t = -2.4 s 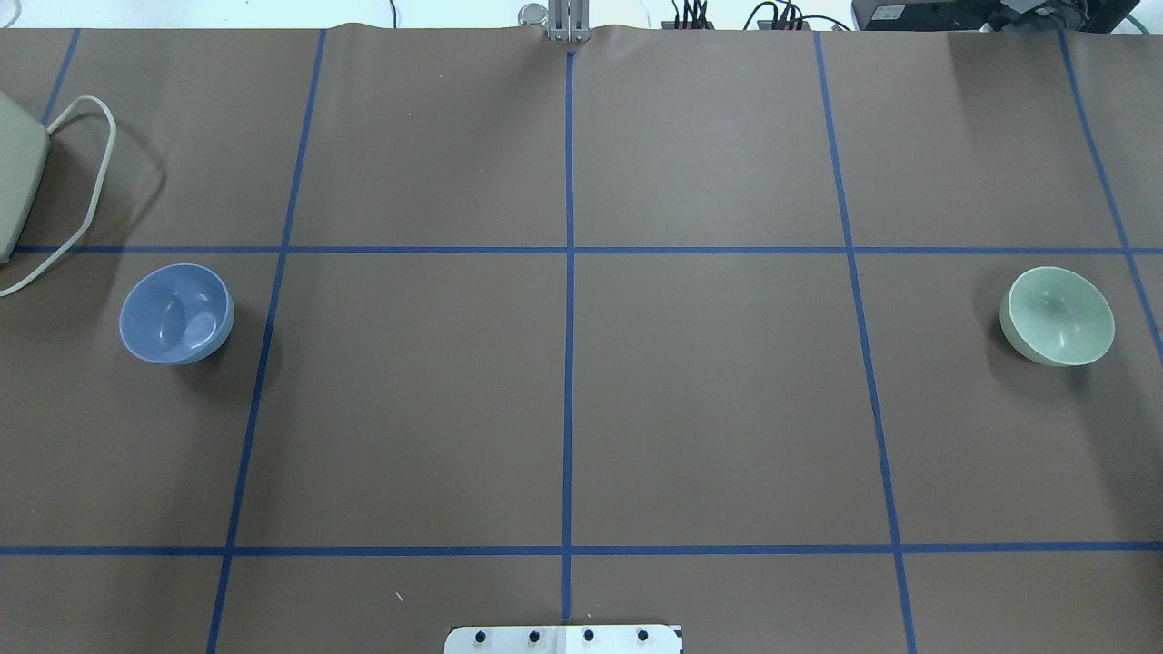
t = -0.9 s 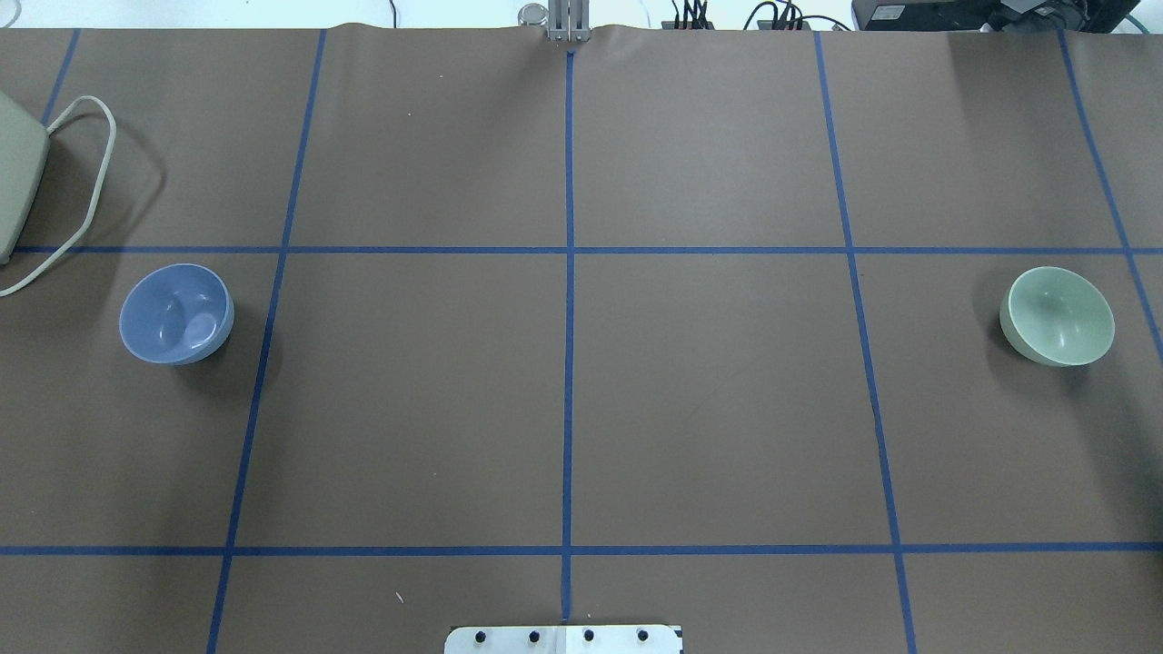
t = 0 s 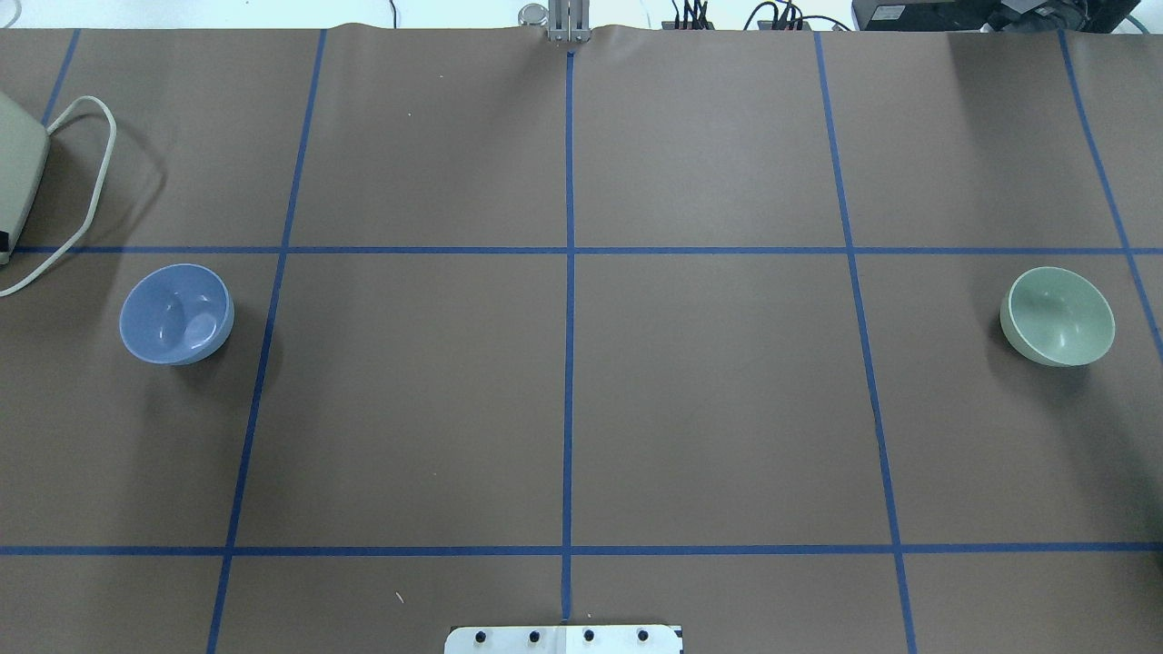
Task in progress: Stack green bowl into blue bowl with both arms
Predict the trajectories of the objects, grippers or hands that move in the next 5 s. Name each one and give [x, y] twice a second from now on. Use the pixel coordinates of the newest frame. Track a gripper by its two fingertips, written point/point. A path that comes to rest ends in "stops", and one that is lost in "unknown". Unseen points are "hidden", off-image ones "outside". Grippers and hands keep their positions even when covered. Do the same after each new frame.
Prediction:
blue bowl: [176, 314] [176, 314] [176, 314] [182, 313] [200, 309] [318, 262] [467, 297] [543, 325] [568, 346] stops
robot's left gripper: outside [48, 282]/[115, 280] [94, 305]/[150, 307] [126, 313]/[139, 314] [149, 308]/[151, 308] [255, 250]/[258, 250] [409, 296]/[412, 296] [491, 330]/[494, 330] [516, 348]/[519, 348] [519, 353]/[522, 352] [514, 352]/[536, 351]

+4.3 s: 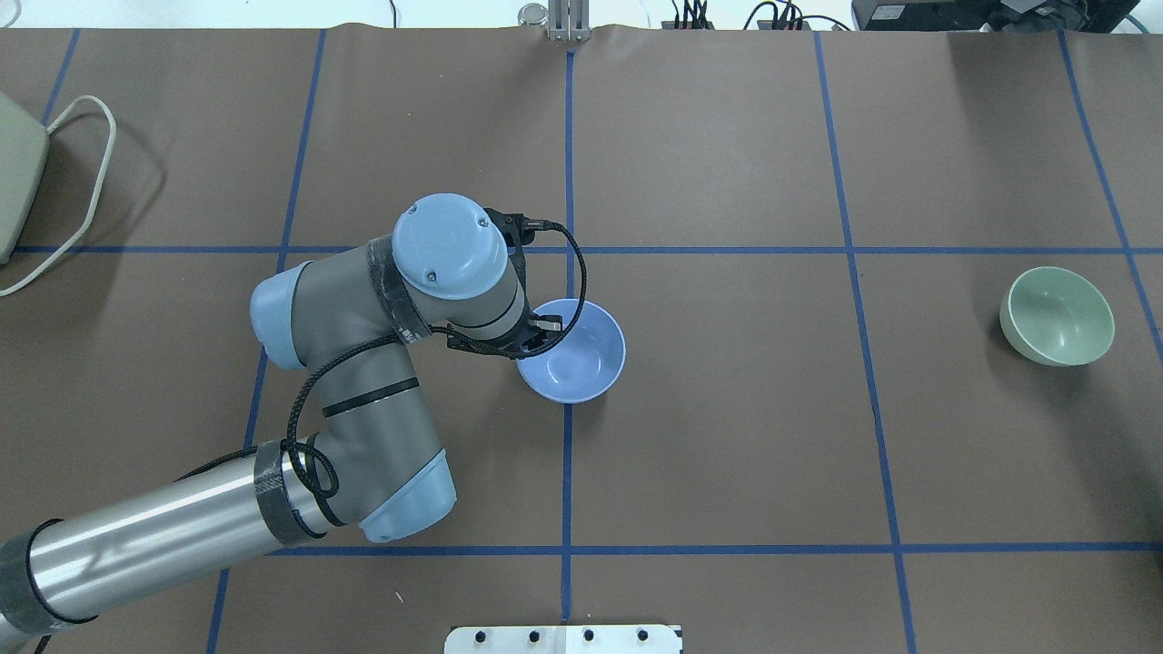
green bowl: [1058, 316] [1058, 316] [1058, 316] [1058, 316] [1058, 316] [1058, 316] [1058, 316] [1058, 316] [1050, 301] [1038, 280] [866, 197]
robot's left gripper: [518, 352]/[521, 352] [517, 354]/[527, 353] [487, 324]/[546, 320] [305, 258]/[376, 265] [76, 209]/[146, 234] outside outside outside stops
robot's right gripper: outside outside outside outside [1123, 278]/outside [1122, 297]/outside [1099, 308]/[1153, 291] [1087, 318]/[1123, 306] [1102, 316]/[1106, 315] [1087, 267]/[1090, 266] [917, 186]/[921, 186]

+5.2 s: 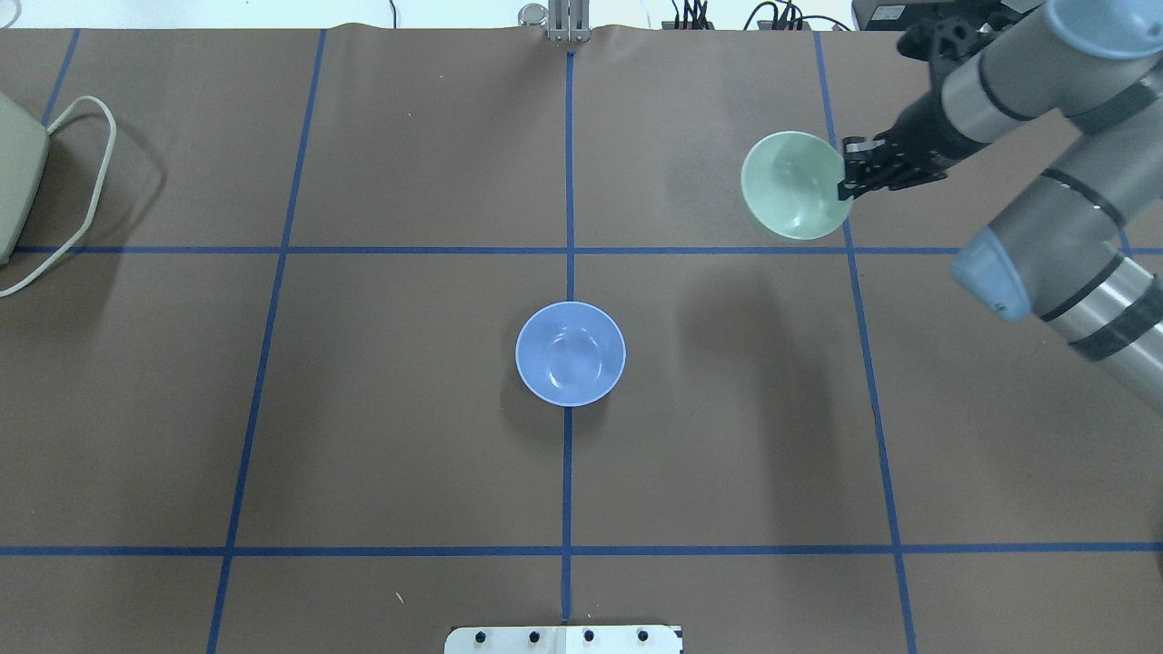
green bowl: [796, 185] [612, 247] [565, 311] [561, 331] [563, 343] [568, 350] stops
robot's right gripper: [845, 190]/[849, 191] [665, 260]/[669, 261] [617, 331]/[622, 332] [615, 354]/[619, 355] [615, 356]/[619, 356] [622, 358]/[626, 359] [622, 358]/[626, 359] [620, 358]/[626, 359] [616, 357]/[629, 359] [611, 319]/[650, 326] [714, 217]/[790, 221]

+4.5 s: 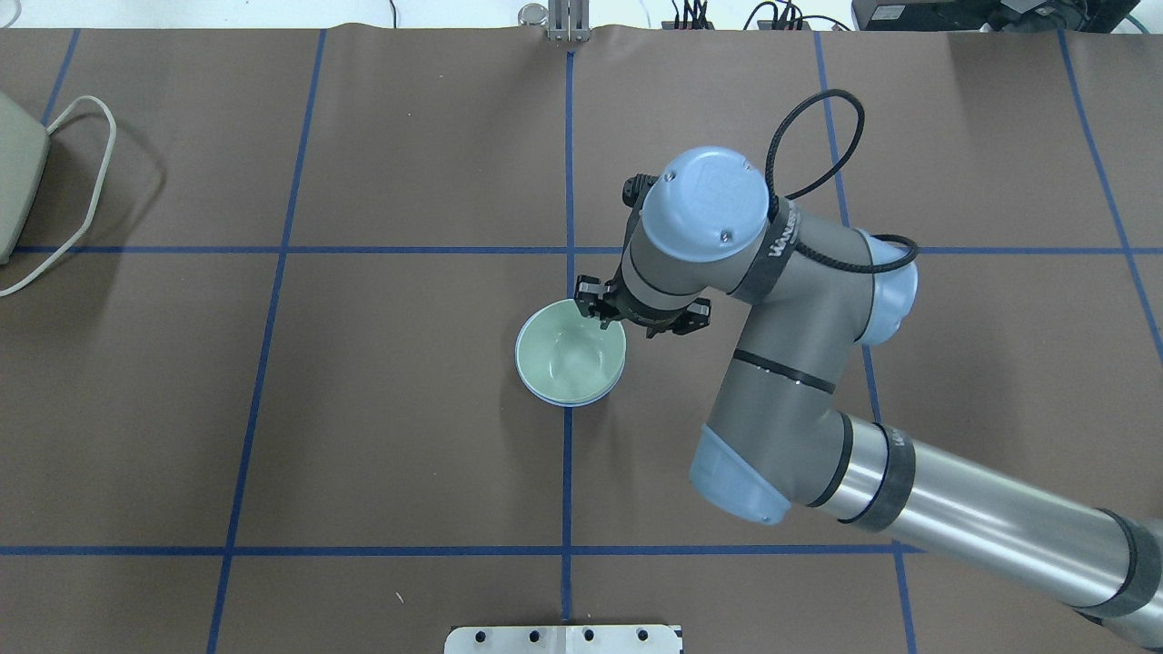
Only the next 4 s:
robot's right gripper: [610, 322]/[647, 329] [706, 221]/[782, 225] [915, 167]/[991, 161] [1159, 193]/outside outside outside stops

